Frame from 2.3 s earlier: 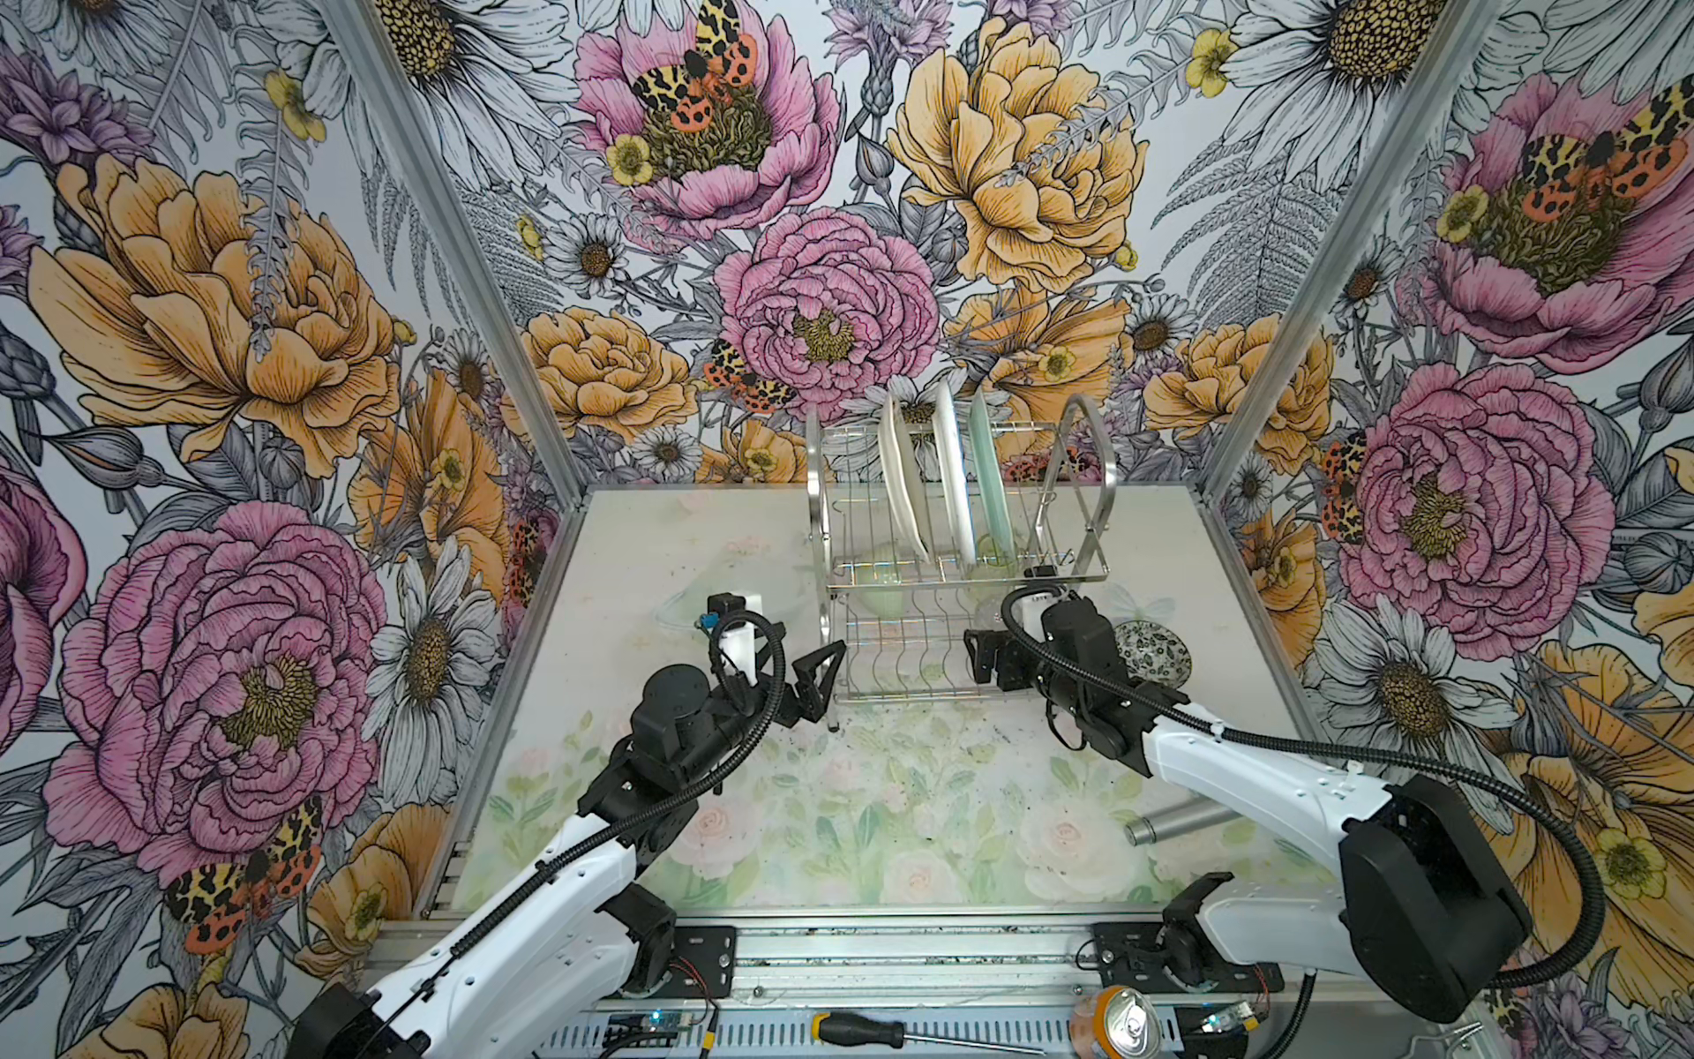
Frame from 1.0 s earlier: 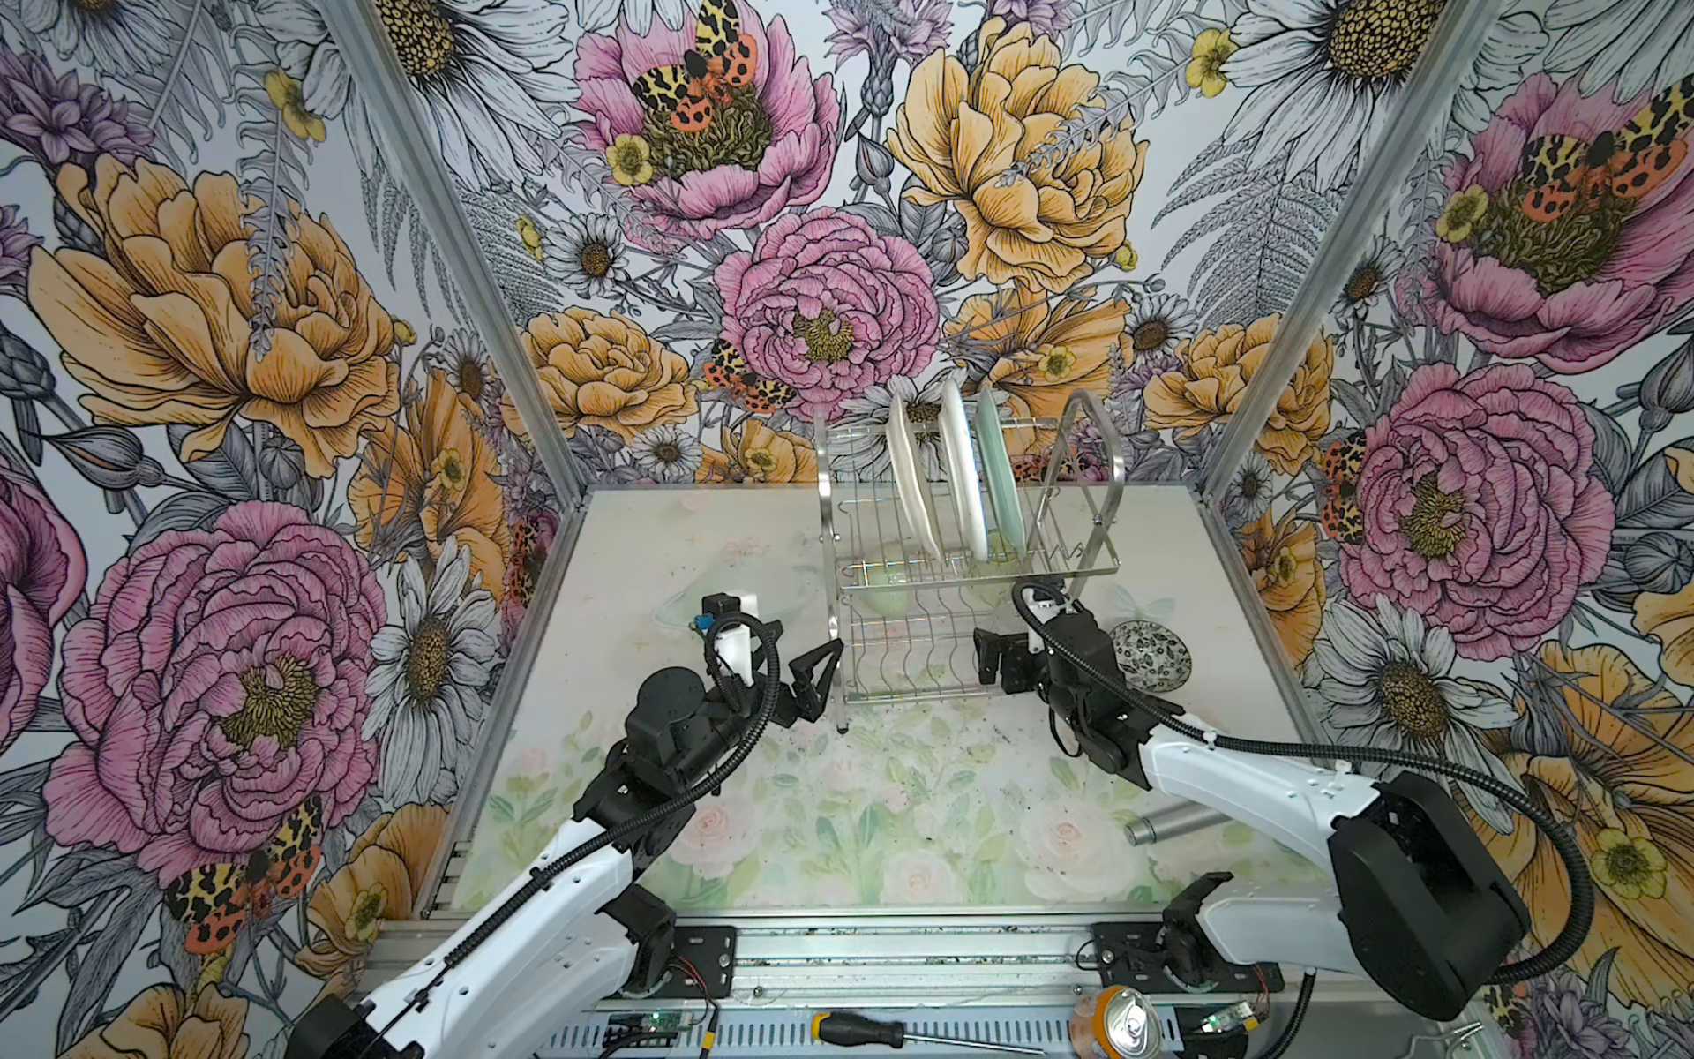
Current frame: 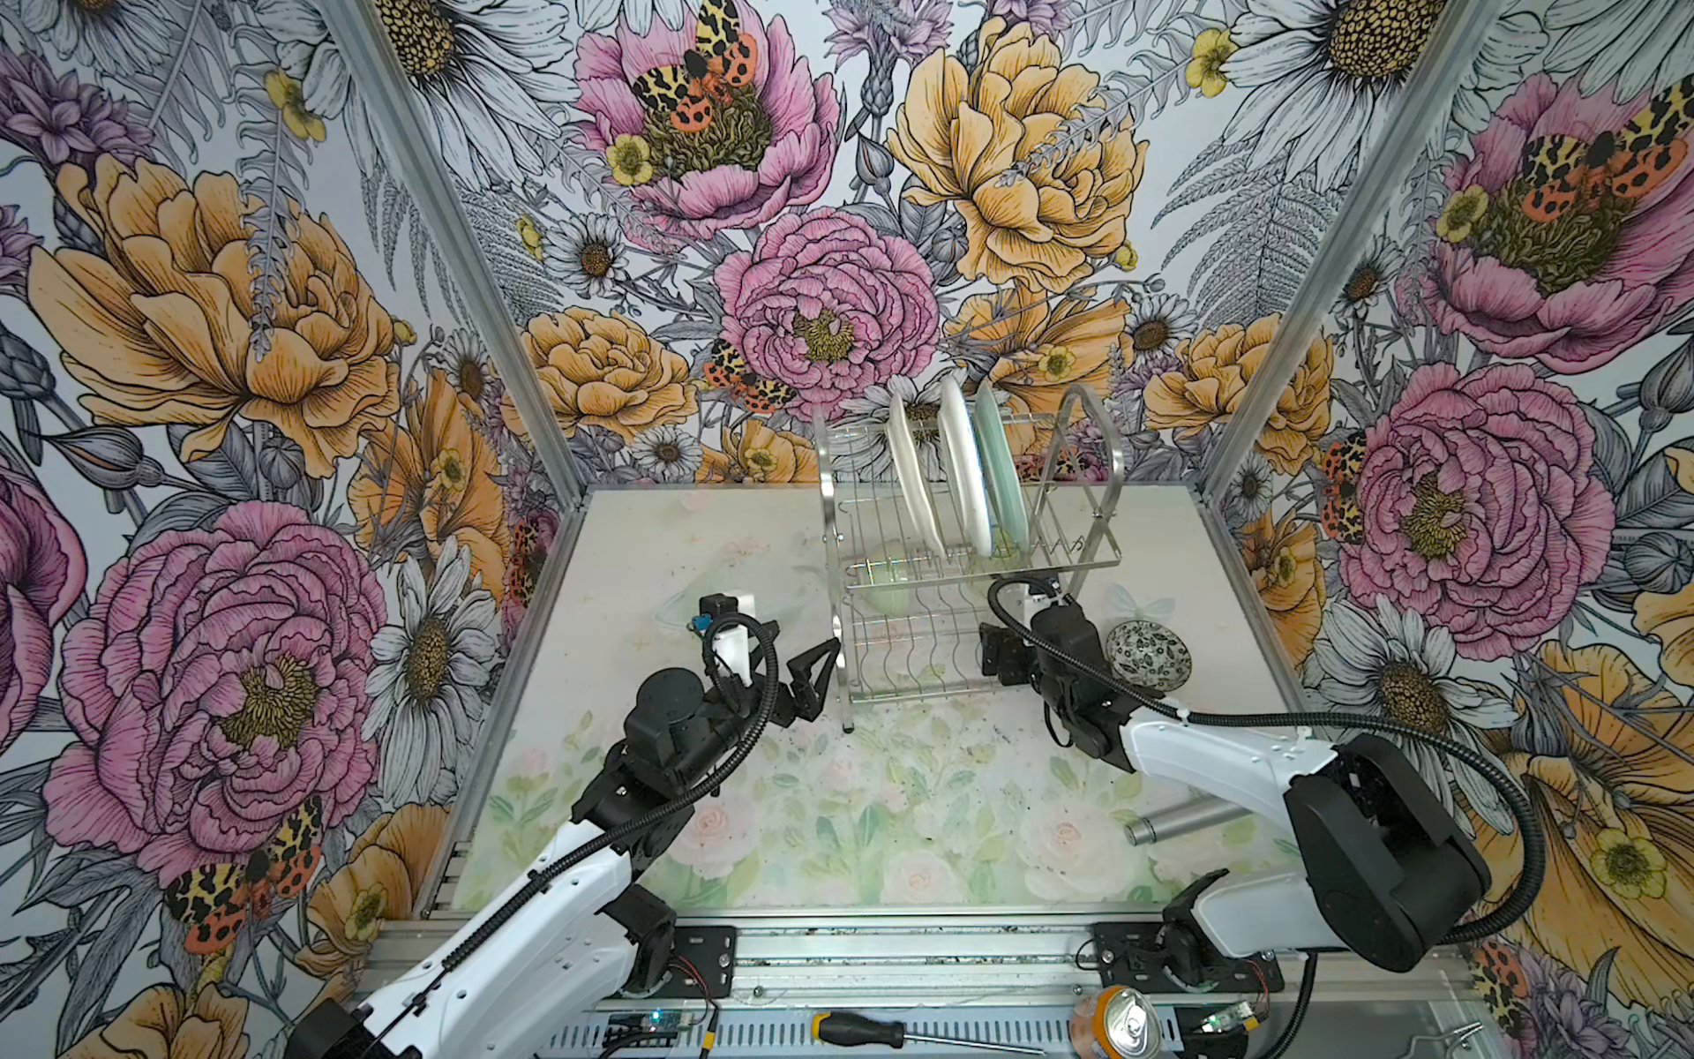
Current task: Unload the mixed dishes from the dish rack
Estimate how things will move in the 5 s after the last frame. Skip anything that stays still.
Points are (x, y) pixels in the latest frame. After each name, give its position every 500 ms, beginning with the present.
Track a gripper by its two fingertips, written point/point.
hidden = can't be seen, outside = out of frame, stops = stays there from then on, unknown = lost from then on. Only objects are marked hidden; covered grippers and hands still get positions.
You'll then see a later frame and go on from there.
robot's right gripper: (984, 628)/(1042, 623) (980, 621)/(1044, 618) (983, 617)/(1042, 614) (985, 614)/(1041, 611) (985, 619)/(1036, 616) (976, 624)/(1021, 618) (976, 621)/(1022, 614) (974, 614)/(1030, 605) (970, 595)/(1028, 588) (973, 592)/(1018, 585) (974, 606)/(1017, 600)

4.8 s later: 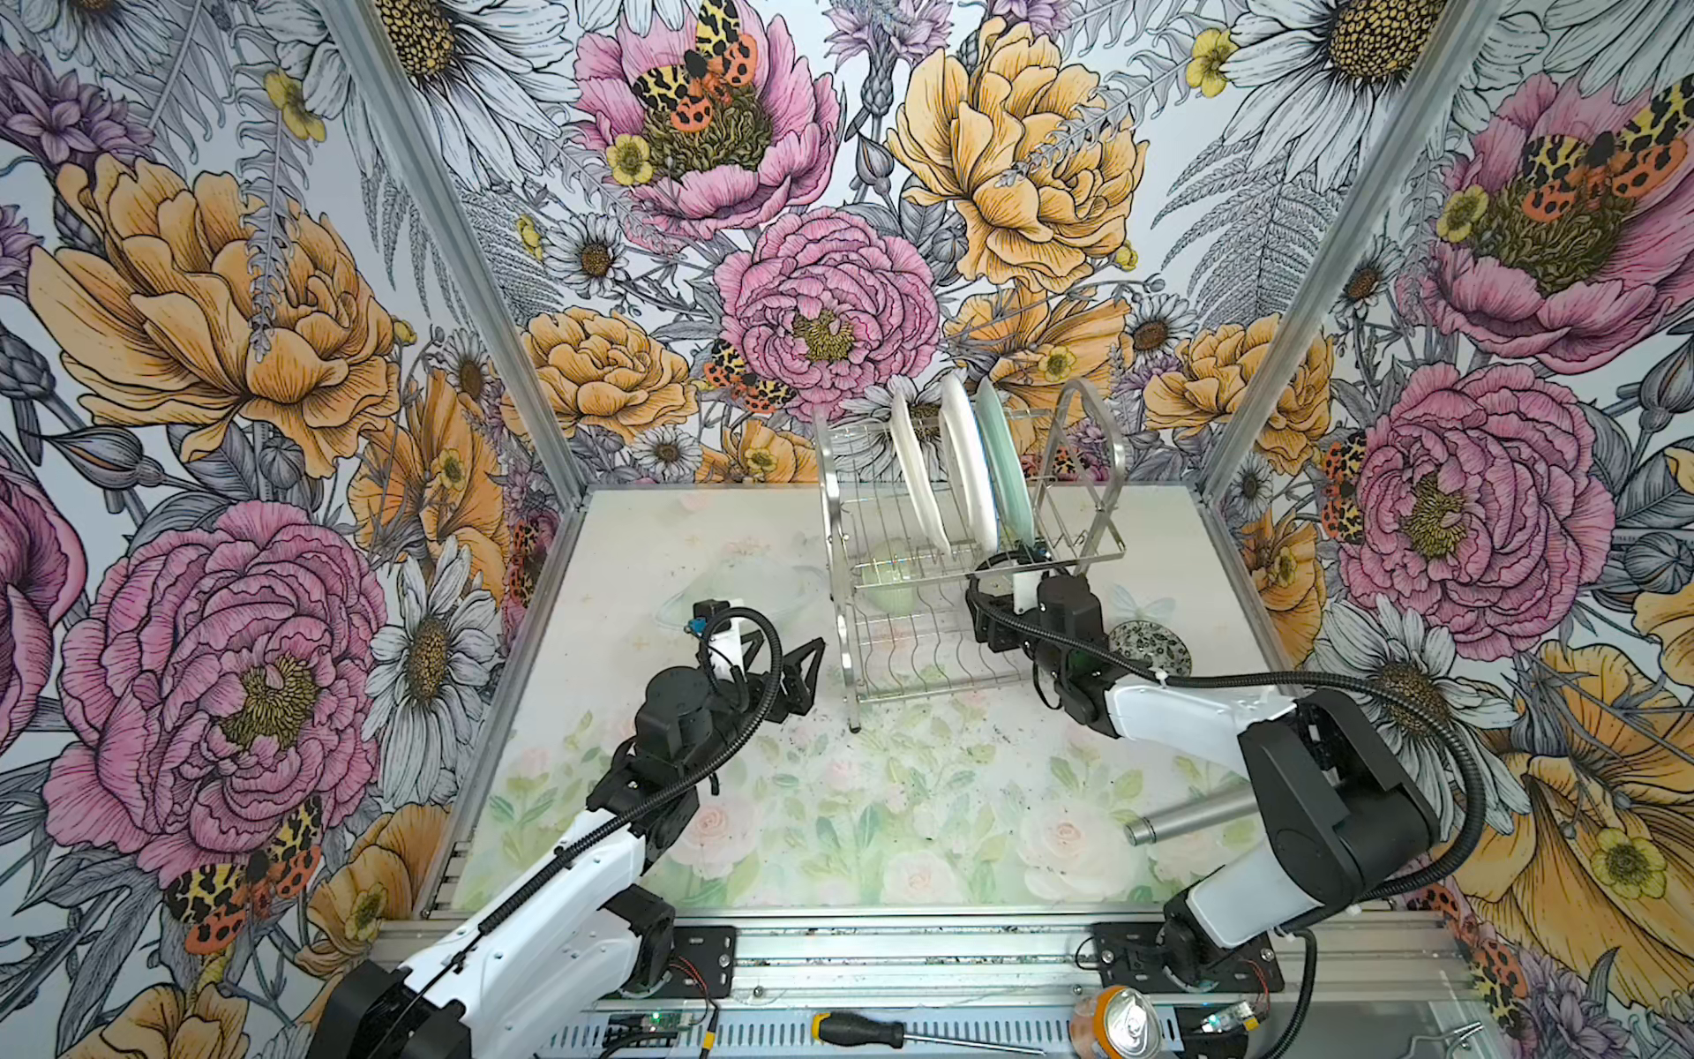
clear drinking glass: (969, 593) (974, 612) (977, 630) (994, 641) (1000, 646) stops
robot's left gripper: (763, 634)/(821, 642) (758, 638)/(813, 648) (794, 665)/(847, 684) (827, 683)/(877, 699) (873, 695)/(913, 705) (924, 676)/(957, 689) (950, 677)/(978, 690) (976, 676)/(993, 685) (983, 675)/(995, 682) stops
robot's right gripper: (970, 594)/(1013, 587) (979, 612)/(1020, 604) (977, 636)/(1013, 622) (997, 656)/(1025, 643) (1008, 656)/(1027, 644) stops

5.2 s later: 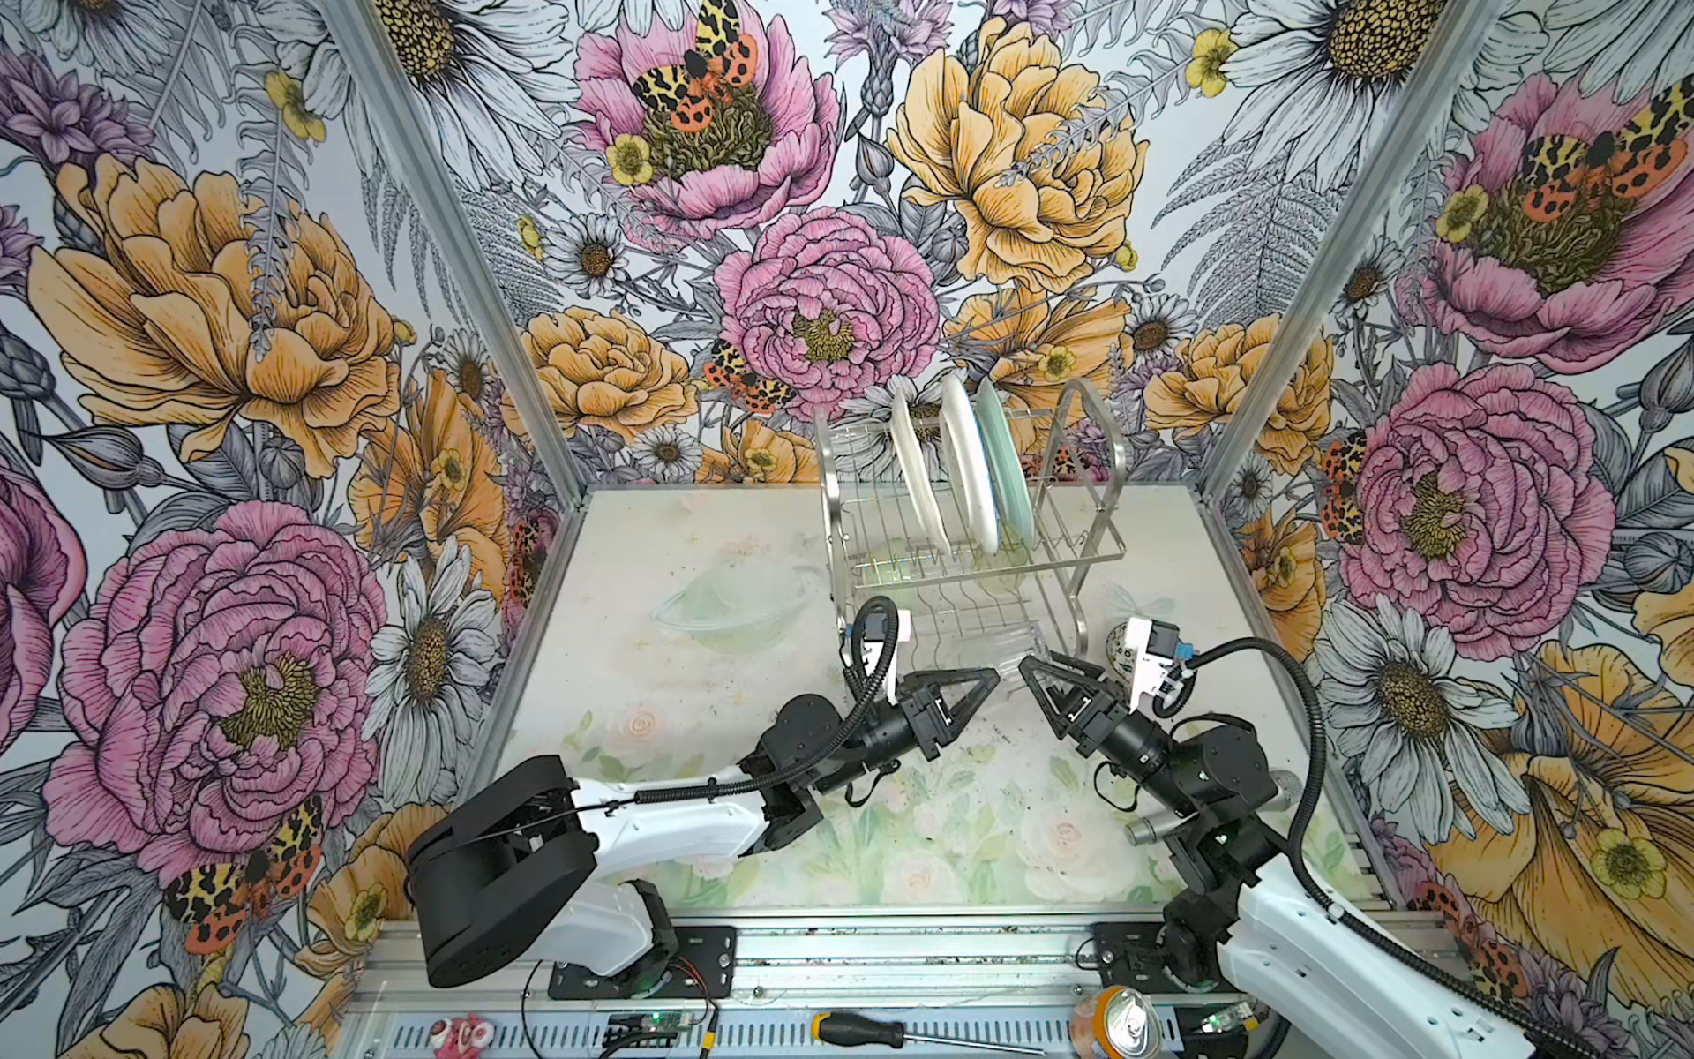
clear drinking glass: (1008, 651) (998, 657) (941, 657) (827, 658) (749, 659) hidden (667, 614) stops
robot's left gripper: (993, 674)/(997, 676) (984, 679)/(986, 680) (952, 680)/(954, 681) (830, 674)/(834, 674) (706, 662)/(710, 660) (689, 620)/(693, 619) (675, 605)/(678, 604) (680, 596)/(683, 595) (688, 596)/(692, 595) (687, 601)/(691, 600) (662, 600)/(716, 591)

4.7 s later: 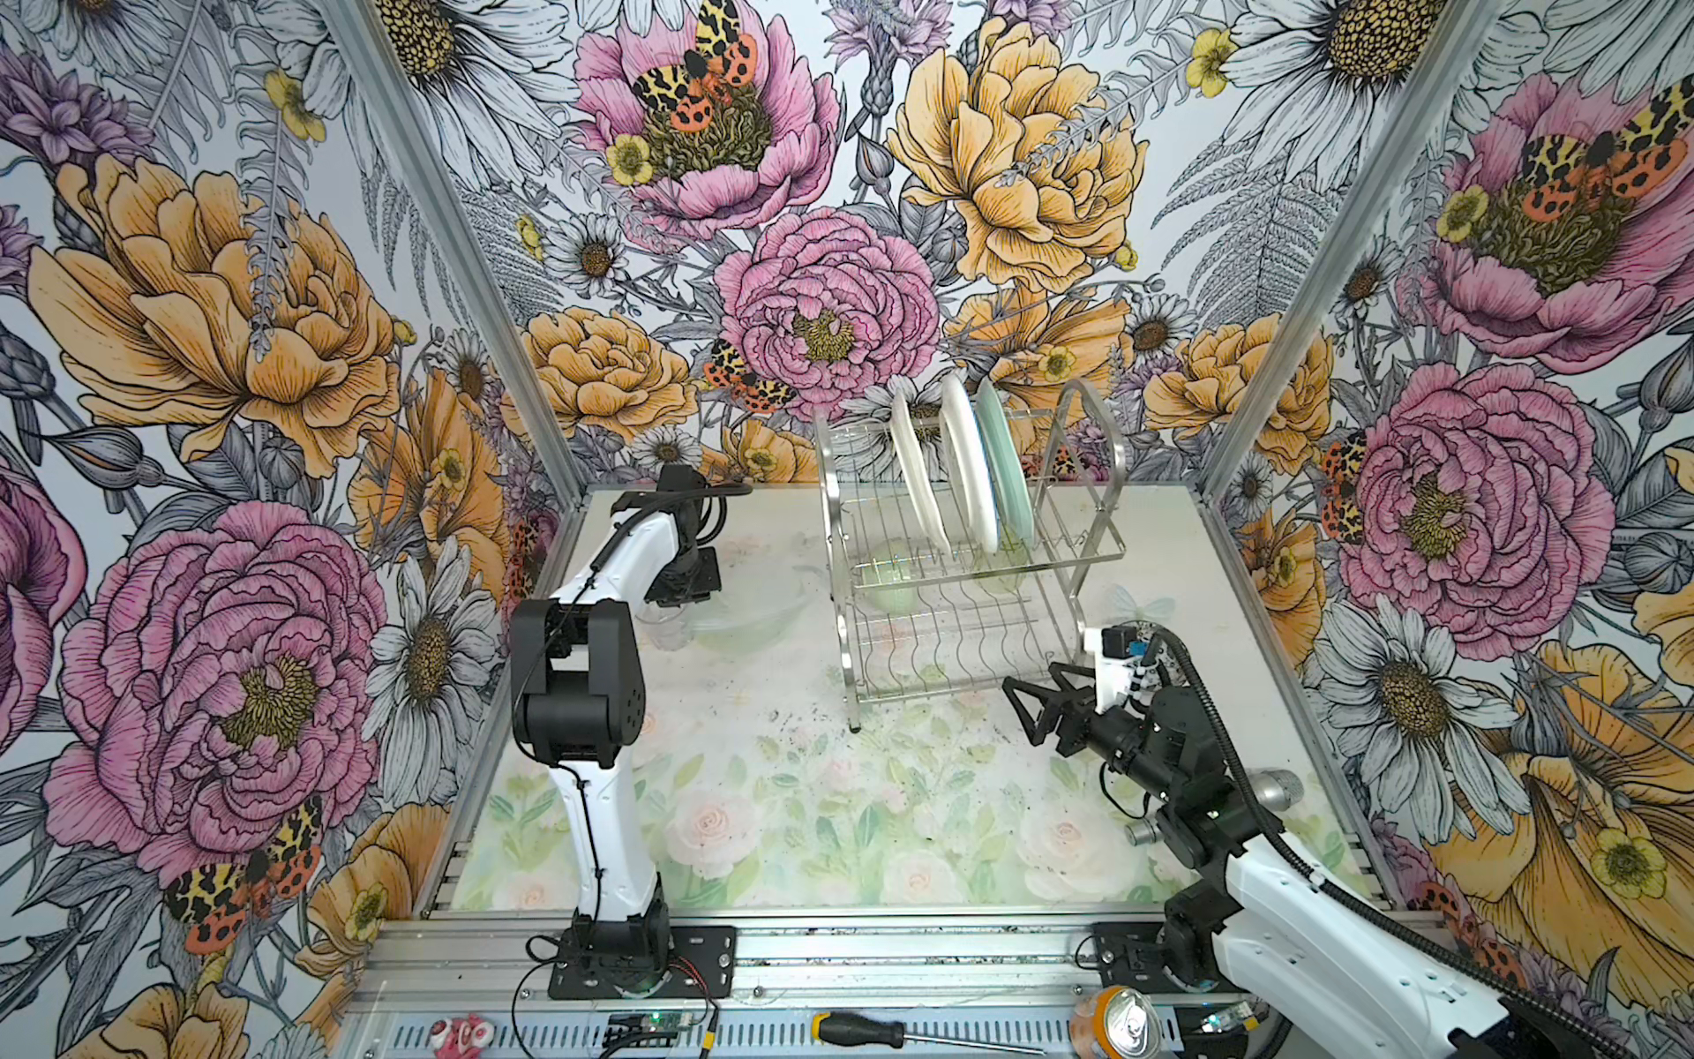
robot's left gripper: (680, 601)/(697, 598) (655, 592)/(721, 581) (681, 601)/(748, 583) (691, 578)/(755, 558) (703, 572)/(766, 554) (709, 586)/(771, 569) stops
robot's right gripper: (1005, 682)/(1050, 668) (1006, 675)/(1052, 663) (1015, 652)/(1070, 636) (1026, 612)/(1085, 605) (1023, 612)/(1079, 609) (1014, 609)/(1066, 611) (1012, 604)/(1065, 608) (1001, 596)/(1054, 599) (1012, 608)/(1066, 610) (1002, 636)/(1053, 629) (965, 634)/(1012, 623)

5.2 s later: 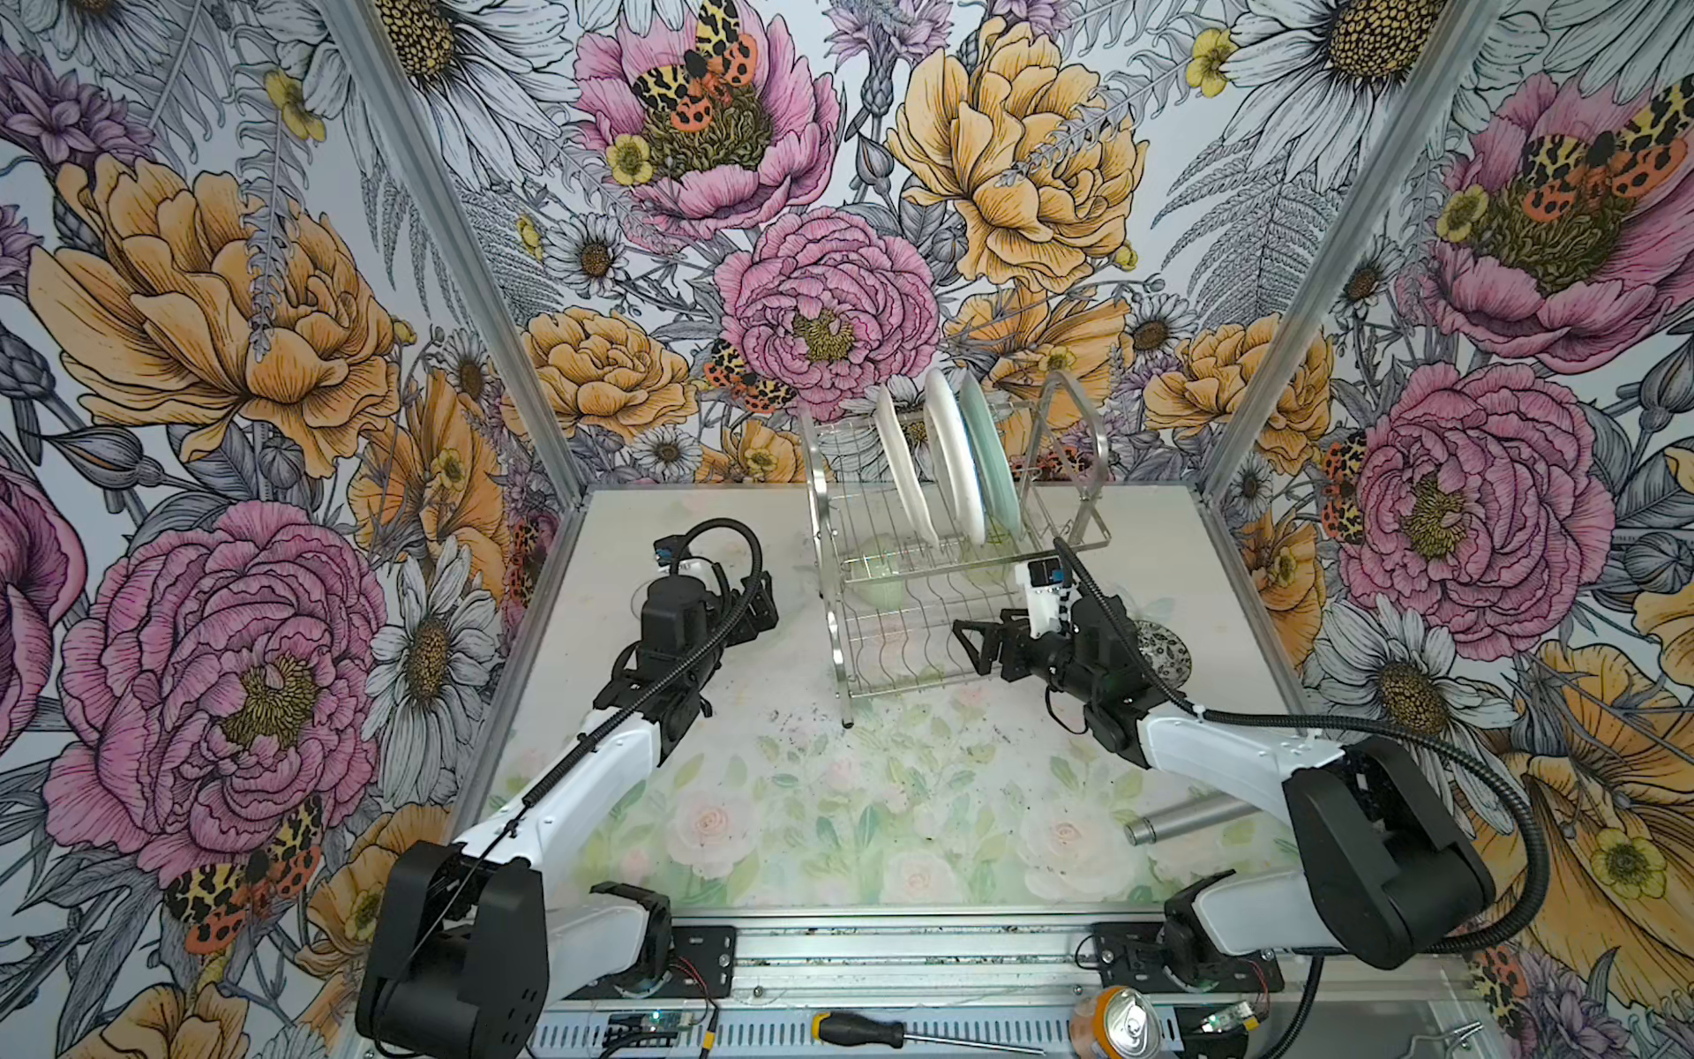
robot's right gripper: (954, 626)/(1000, 615) (928, 614)/(965, 602) (914, 605)/(942, 595) (901, 596)/(923, 588) (894, 591)/(911, 584) (888, 588)/(902, 583) (884, 590)/(896, 585) (878, 591)/(888, 587) (875, 583)/(879, 581) (872, 582)/(876, 580) (864, 585)/(866, 584)

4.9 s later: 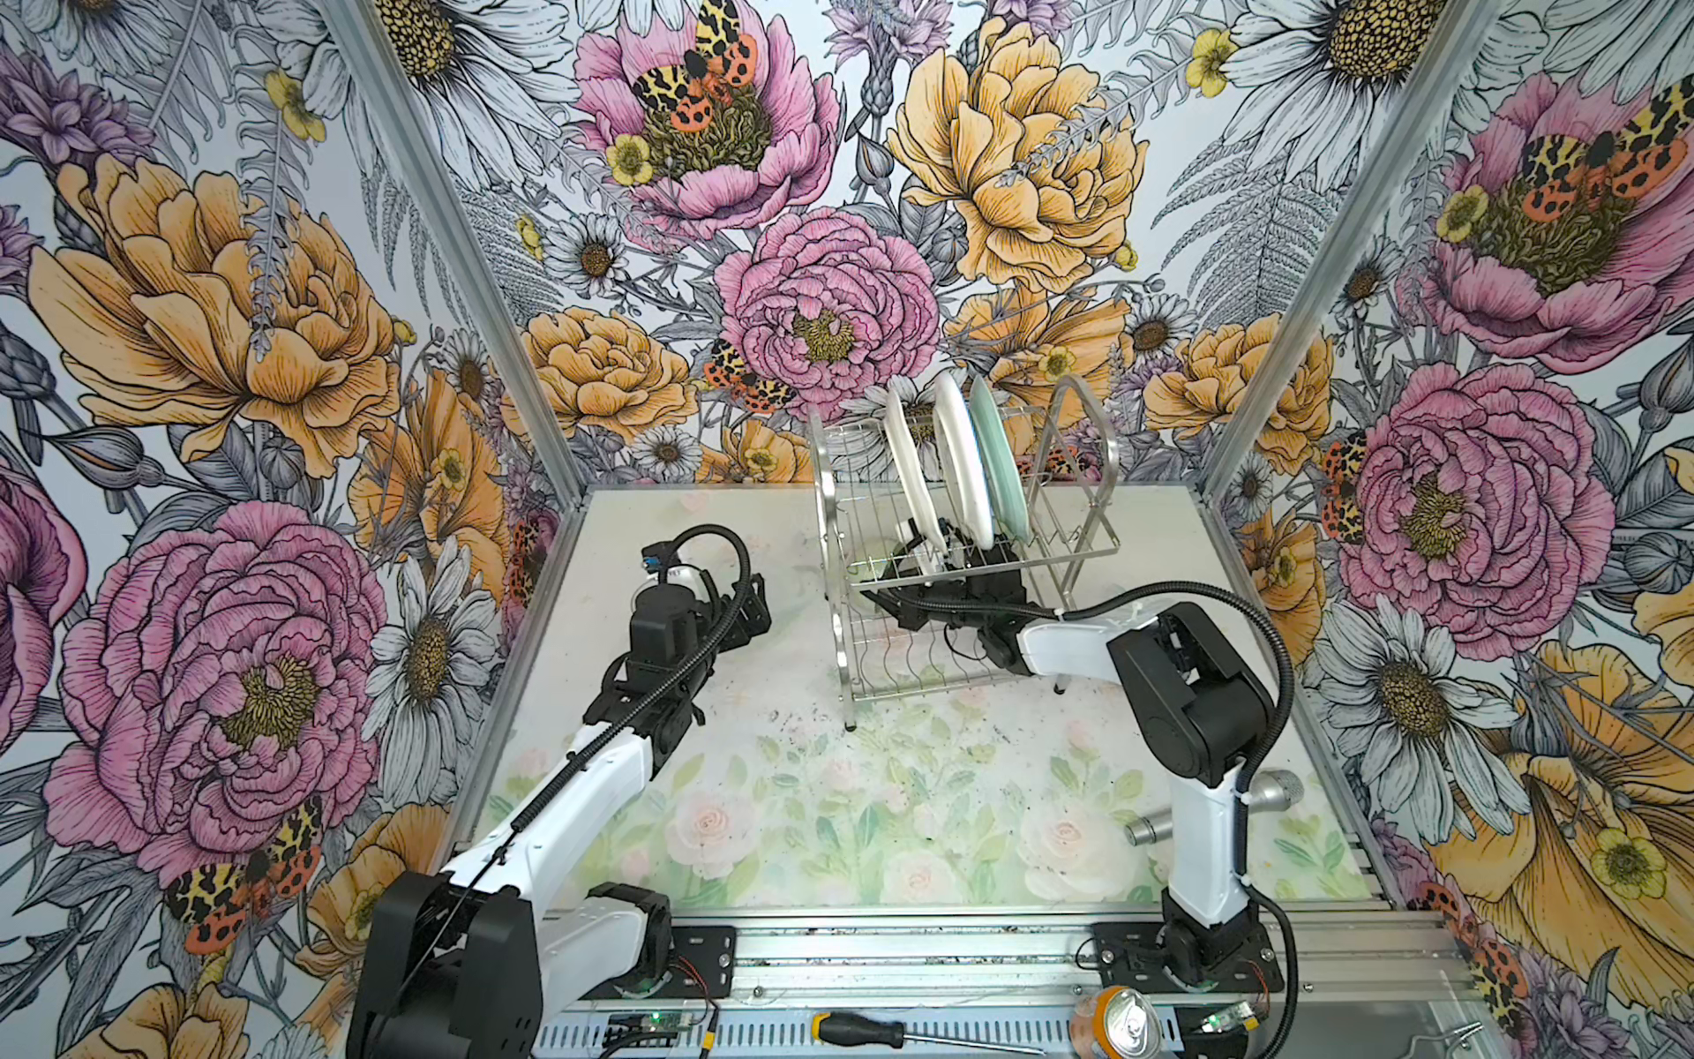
pale green bowl: (879, 575) (879, 575) (890, 583) (911, 601) (932, 622) (953, 630) (976, 636) (1010, 642) (1061, 644) (1112, 646) (1137, 640)
robot's right gripper: (864, 585)/(867, 584) (865, 586)/(867, 584) (877, 598)/(879, 596) (899, 617)/(902, 616) (911, 646)/(913, 644) (934, 657)/(937, 655) (953, 656)/(957, 653) (977, 670)/(980, 667) (1010, 673)/(1014, 671) (1079, 652)/(1084, 652) (1132, 620)/(1137, 621)

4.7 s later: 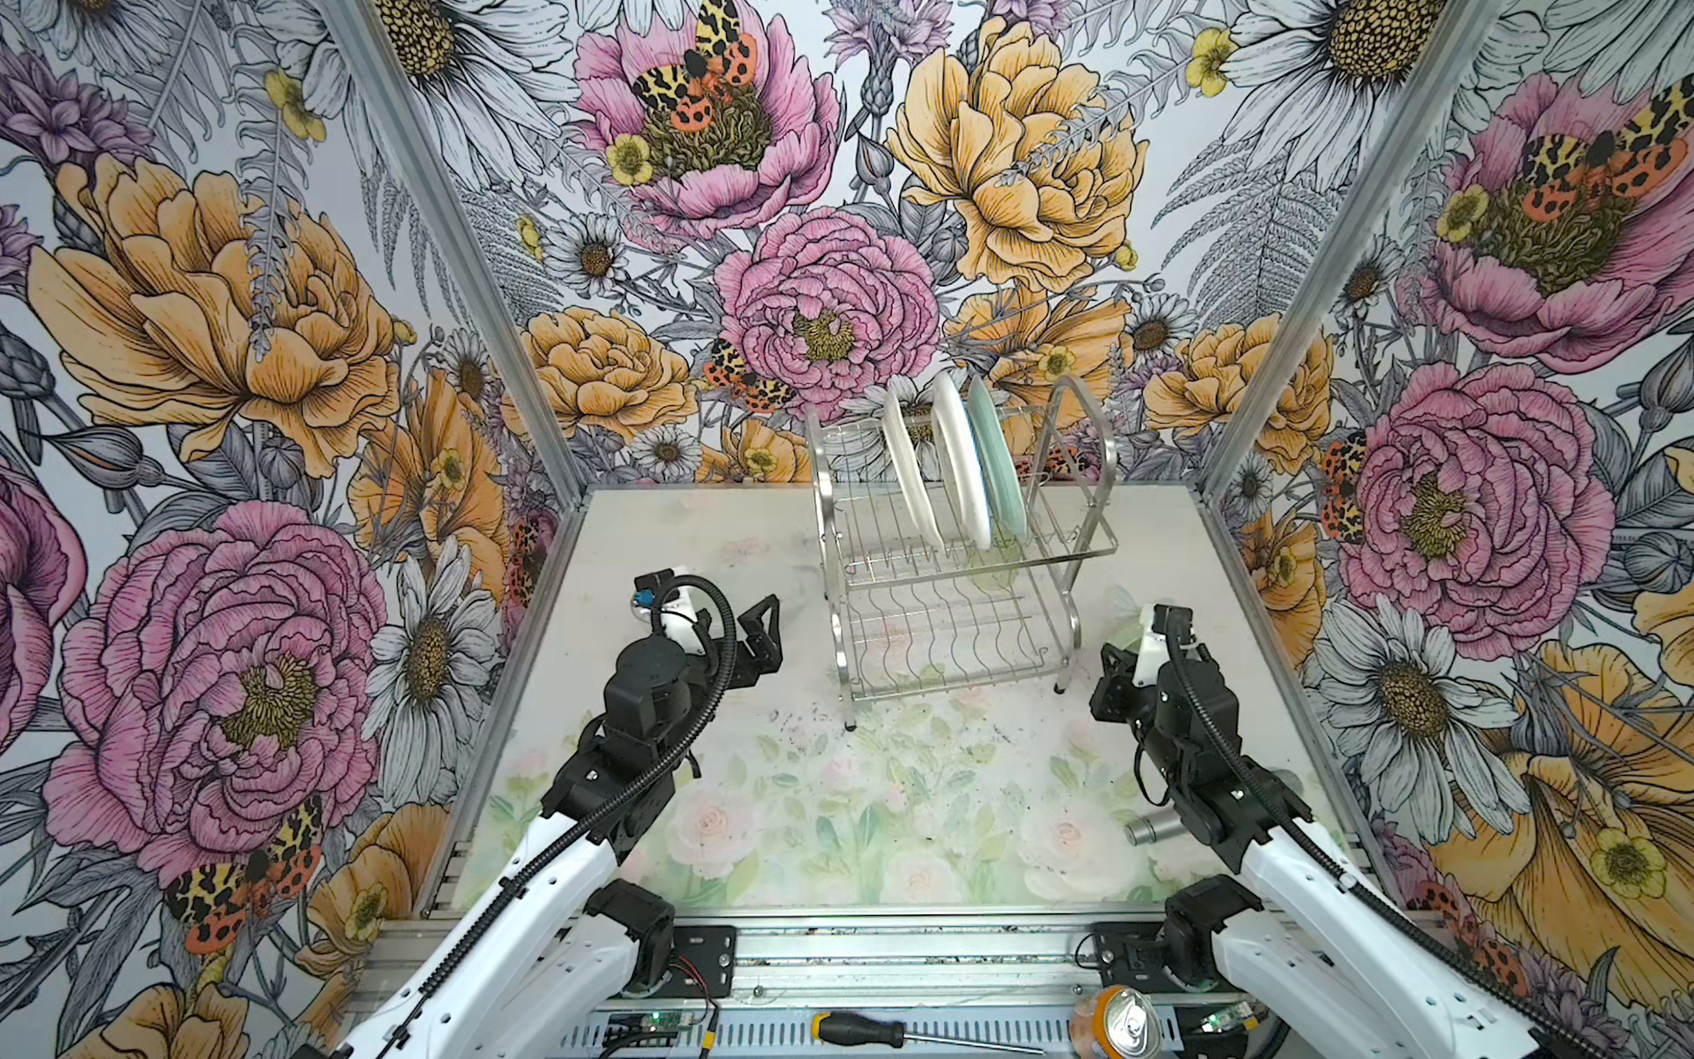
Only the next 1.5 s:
robot's right gripper: (1105, 649)/(1110, 650) (1135, 612)/(1139, 614) (1127, 633)/(1132, 635) (1122, 629)/(1127, 630)

